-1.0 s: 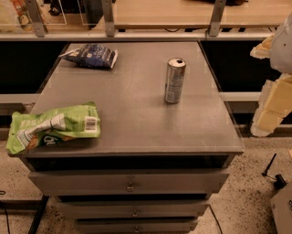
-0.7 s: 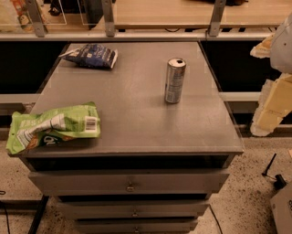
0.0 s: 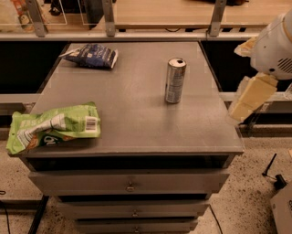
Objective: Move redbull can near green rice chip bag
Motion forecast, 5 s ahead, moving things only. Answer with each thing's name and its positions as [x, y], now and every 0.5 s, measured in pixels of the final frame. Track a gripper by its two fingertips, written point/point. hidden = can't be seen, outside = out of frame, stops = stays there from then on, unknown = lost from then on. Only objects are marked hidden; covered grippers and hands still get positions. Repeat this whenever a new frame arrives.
silver Red Bull can: [175, 80] [175, 80] [174, 80] [173, 80] [169, 79] [166, 79] [168, 78] [166, 72] [162, 73] [150, 82] [135, 92]
robot gripper with yellow fingers: [231, 121]/[235, 51] [201, 114]/[210, 54] [176, 109]/[189, 54] [160, 101]/[174, 55] [155, 87]/[164, 57] [153, 82]/[159, 63] [156, 78]/[162, 60] [154, 70]/[159, 52] [150, 70]/[156, 52] [138, 77]/[144, 59] [122, 85]/[130, 67]

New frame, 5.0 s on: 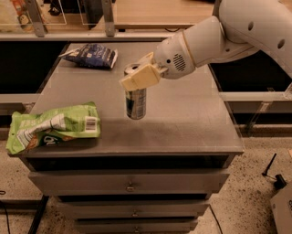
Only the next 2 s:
silver Red Bull can: [135, 92] [118, 101] [112, 106] [109, 108] [109, 109]
robot gripper with yellow fingers: [122, 85]/[130, 67] [104, 94]/[113, 77] [98, 101]/[106, 83] [95, 105]/[103, 85] [95, 111]/[102, 84]

